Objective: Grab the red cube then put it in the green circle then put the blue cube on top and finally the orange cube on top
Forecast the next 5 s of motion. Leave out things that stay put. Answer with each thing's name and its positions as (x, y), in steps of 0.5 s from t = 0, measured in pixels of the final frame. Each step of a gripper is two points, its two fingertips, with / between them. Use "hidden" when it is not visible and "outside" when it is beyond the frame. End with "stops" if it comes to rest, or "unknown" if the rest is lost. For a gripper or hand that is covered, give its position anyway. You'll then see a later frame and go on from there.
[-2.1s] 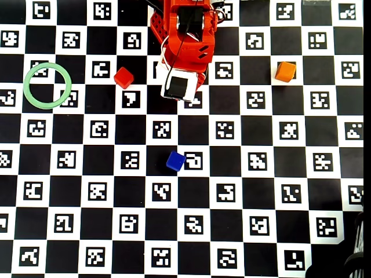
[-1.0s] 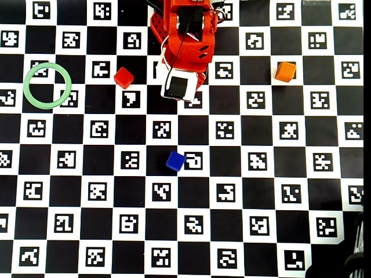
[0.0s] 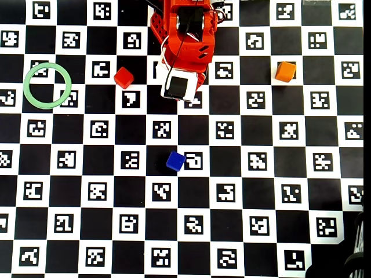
red robot gripper: (188, 73)/(183, 72) (188, 73)/(183, 72) (188, 73)/(184, 72) (189, 73)/(184, 72) (172, 78)/(167, 76) (148, 79)/(144, 76) (118, 71)/(115, 67) (121, 70)/(118, 67) (126, 73)/(122, 69) (138, 85)/(122, 69) (141, 95)/(119, 69)

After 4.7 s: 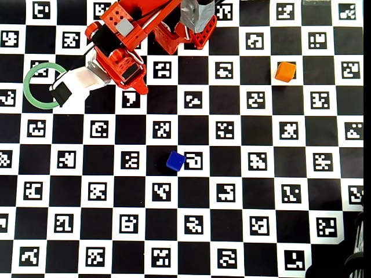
red robot gripper: (145, 92)/(122, 68) (139, 96)/(118, 69) (139, 96)/(118, 70) (139, 96)/(118, 70) (139, 96)/(118, 71) (132, 88)/(119, 71) (132, 84)/(121, 70) (131, 86)/(119, 72) (96, 94)/(89, 77) (74, 91)/(68, 74) (53, 88)/(48, 71)

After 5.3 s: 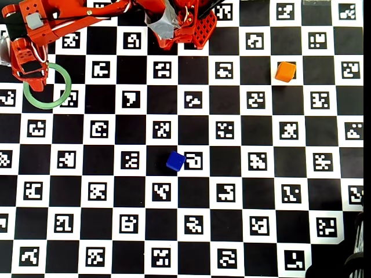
red robot gripper: (39, 86)/(35, 69) (45, 90)/(42, 72) (49, 93)/(46, 75) (49, 93)/(46, 75) (49, 93)/(46, 75) (49, 99)/(46, 75) (50, 105)/(46, 74) (54, 105)/(50, 74) (64, 105)/(59, 73) (74, 105)/(68, 73) (123, 127)/(123, 95)

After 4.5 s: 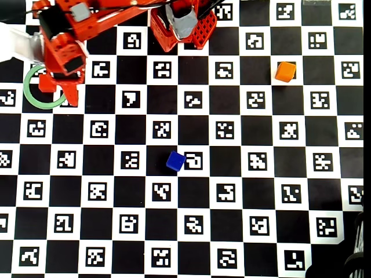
red robot gripper: (74, 105)/(68, 73) (123, 127)/(123, 95) (172, 150)/(177, 118) (181, 166)/(189, 135) (175, 183)/(184, 153) (169, 181)/(179, 152) (168, 182)/(179, 153) (169, 179)/(179, 153) (172, 171)/(179, 153) (168, 167)/(174, 149) (145, 149)/(148, 130)

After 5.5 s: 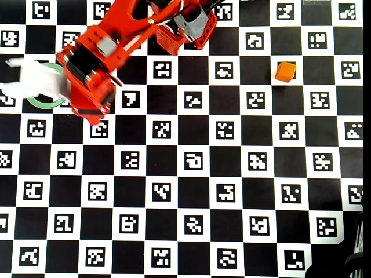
blue cube: hidden (36, 83) (37, 74) (49, 72) (46, 76) (46, 77) stops
red robot gripper: (94, 119)/(93, 100) (45, 97)/(43, 78) (36, 84)/(34, 65) (47, 83)/(46, 63) (44, 87)/(44, 67) (43, 88)/(44, 68) (42, 89)/(43, 69) (42, 89)/(43, 69) (43, 98)/(43, 69) (44, 97)/(42, 66) (59, 100)/(58, 68)

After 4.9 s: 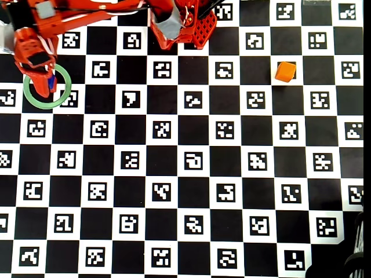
red robot gripper: (46, 97)/(44, 65) (111, 112)/(116, 82) (177, 128)/(188, 98) (234, 118)/(243, 86) (289, 89)/(283, 55) (299, 85)/(291, 47) (288, 88)/(287, 49) (298, 86)/(299, 48) (287, 100)/(292, 60) (282, 103)/(291, 62) (281, 101)/(290, 63)

